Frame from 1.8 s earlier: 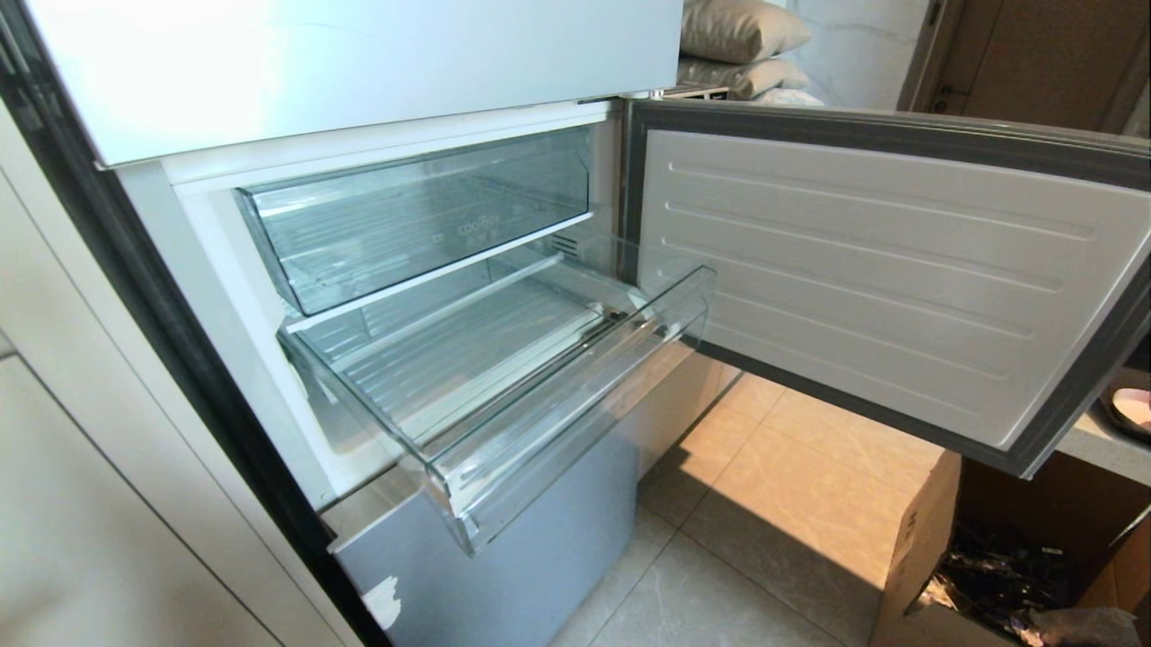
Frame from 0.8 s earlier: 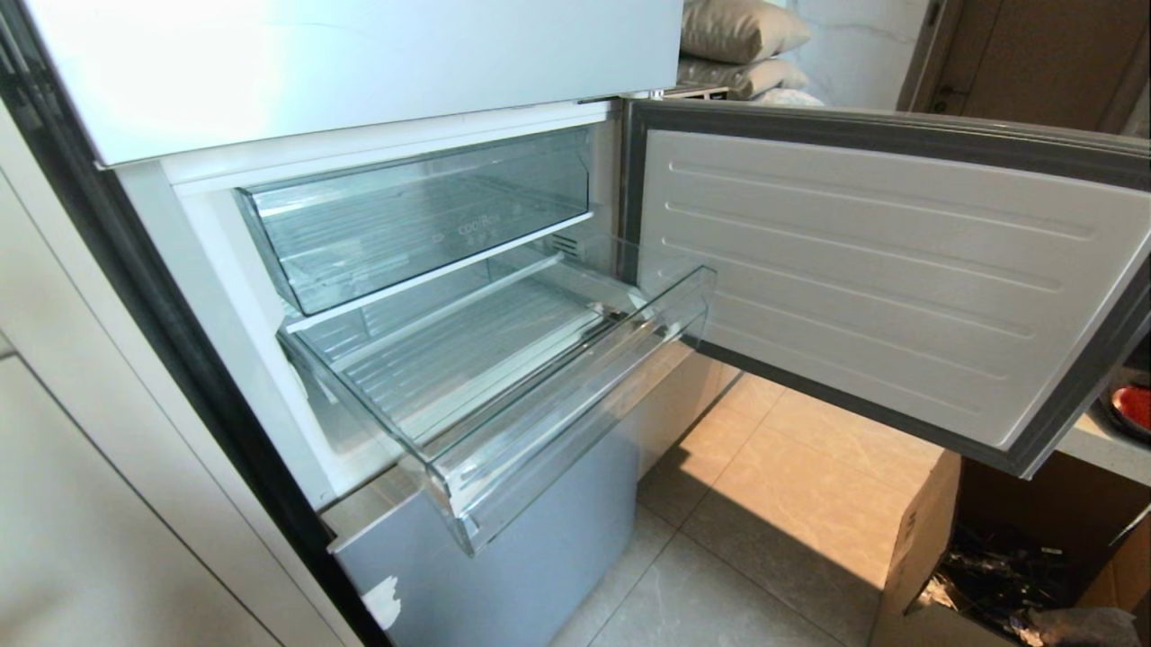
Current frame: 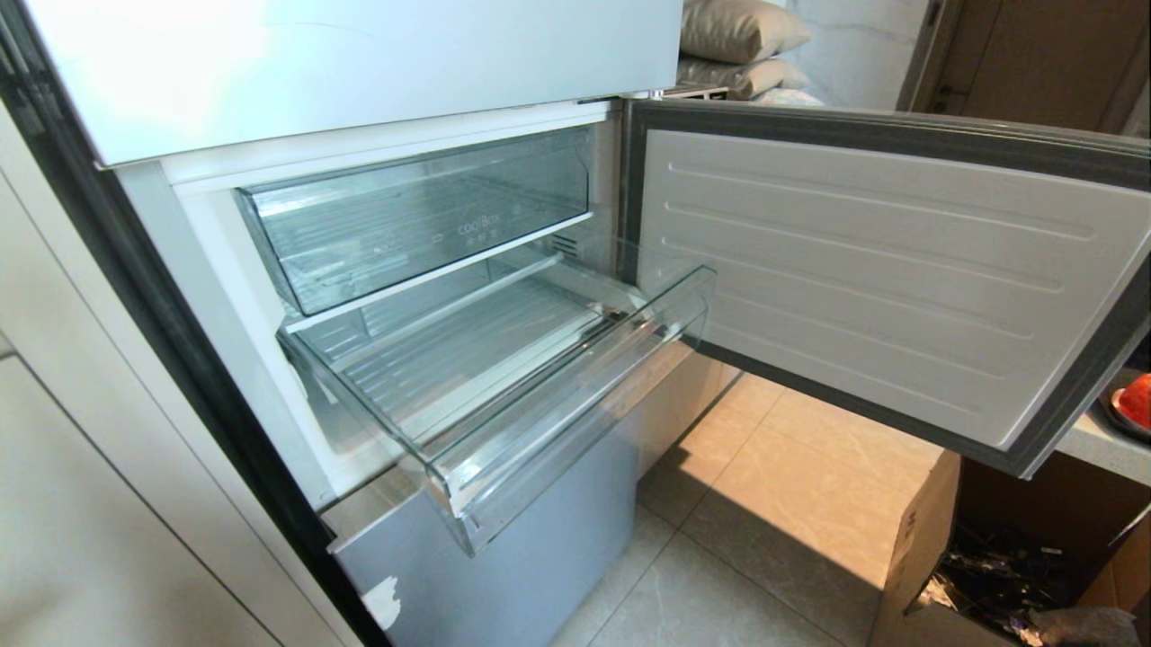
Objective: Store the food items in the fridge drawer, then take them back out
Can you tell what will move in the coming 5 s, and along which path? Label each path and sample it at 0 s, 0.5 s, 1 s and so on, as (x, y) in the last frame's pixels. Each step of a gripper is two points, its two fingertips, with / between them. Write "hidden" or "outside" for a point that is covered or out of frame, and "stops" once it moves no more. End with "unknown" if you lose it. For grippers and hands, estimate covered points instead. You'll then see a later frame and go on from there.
clear plastic fridge drawer: (502, 376) (502, 376) (502, 376) (502, 376) (499, 374) (478, 359) (473, 355) stops
robot's right gripper: outside outside (961, 432)/(963, 432) (756, 410)/(758, 410) (684, 374)/(685, 373) (629, 319)/(630, 319) (593, 318)/(594, 318) (622, 338)/(624, 338) (910, 430)/(912, 430) outside outside

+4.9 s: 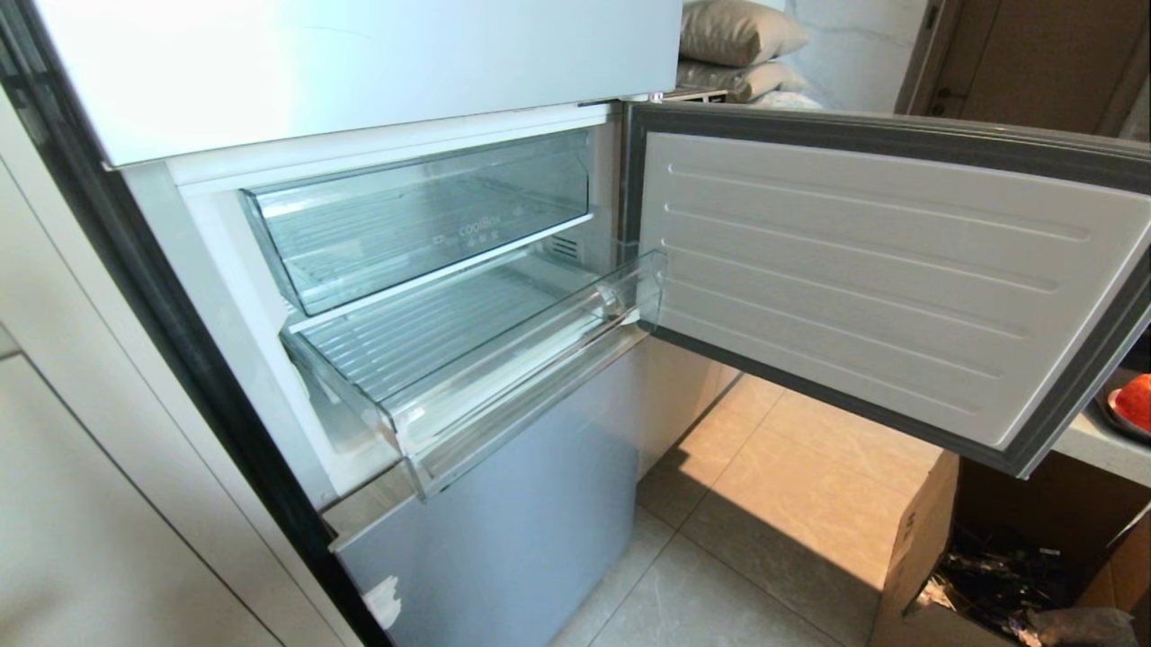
clear plastic fridge drawer: (469, 352) (469, 352) (469, 352) (469, 352) (469, 352) (469, 352) (469, 352) (462, 344) (453, 333) (444, 323) (439, 319)
robot's left gripper: outside outside outside outside (122, 587)/(125, 590) (366, 494)/(368, 496) (429, 486)/(432, 487) (448, 442)/(451, 443) (435, 399)/(438, 400) (421, 365)/(423, 366) (416, 348)/(418, 349)

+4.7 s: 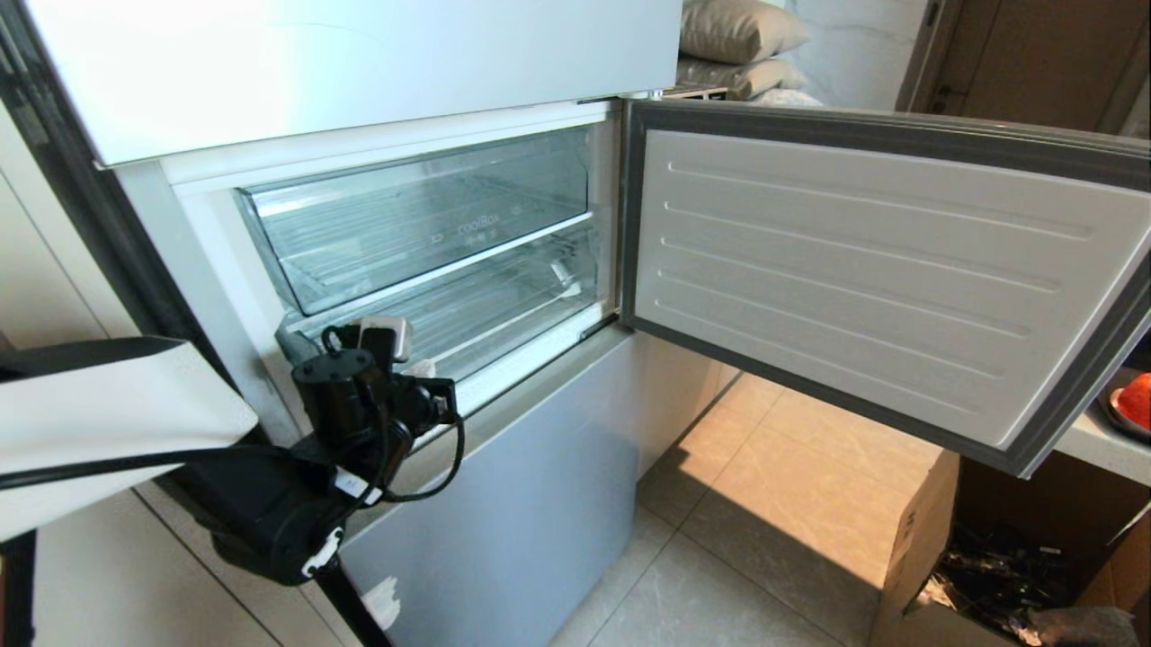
robot's left gripper: (420, 356)/(423, 356) (413, 347)/(416, 347) (416, 333)/(419, 333) (310, 306)/(314, 307) outside outside outside stops

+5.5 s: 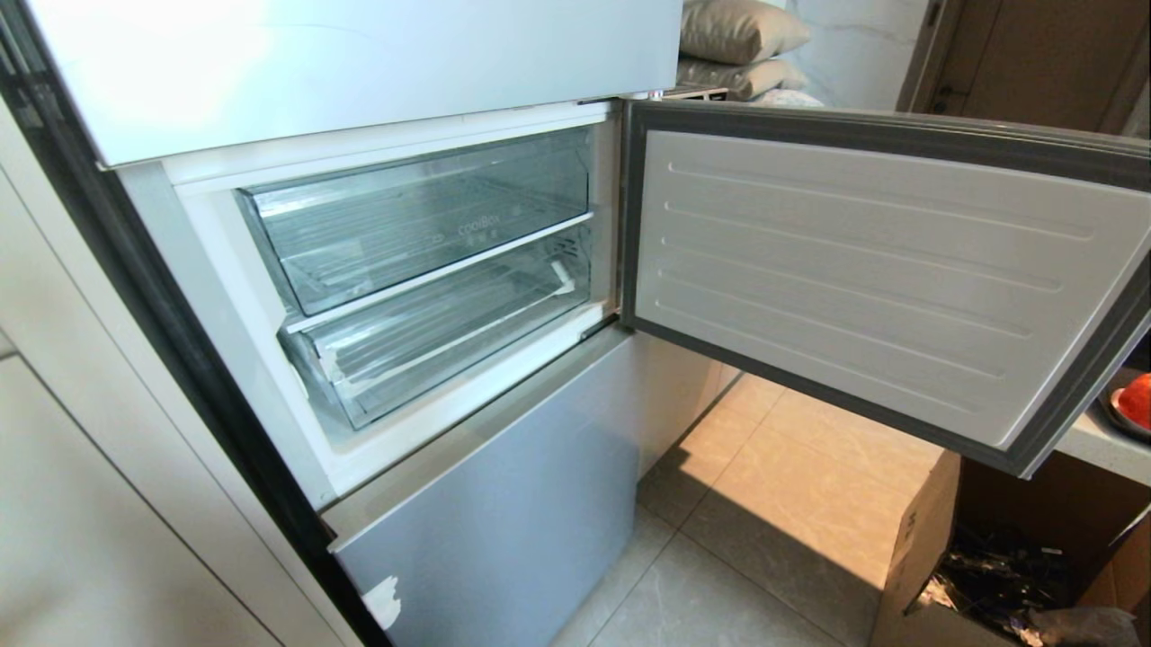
silver fridge door: (881, 271) (881, 271) (881, 271) (881, 271) (881, 271) (881, 271) (879, 288) (872, 315) (858, 343) (823, 361) (728, 366)
robot's right gripper: outside outside outside outside outside outside outside outside outside (917, 290)/(918, 291) (713, 299)/(715, 299)

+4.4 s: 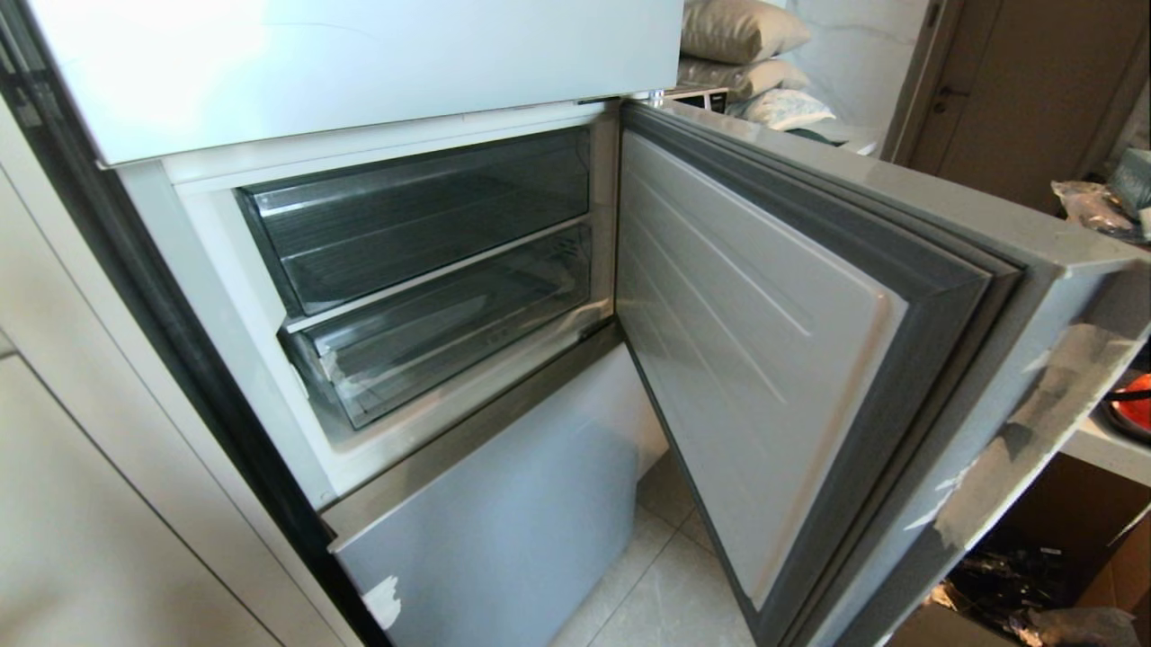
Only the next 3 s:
silver fridge door: (834, 359) (775, 370) (471, 341) (414, 297) stops
robot's right gripper: (976, 280)/(977, 282) (750, 304)/(751, 305) (583, 277)/(584, 277) (604, 345)/(605, 344) (825, 425)/(827, 424) outside outside

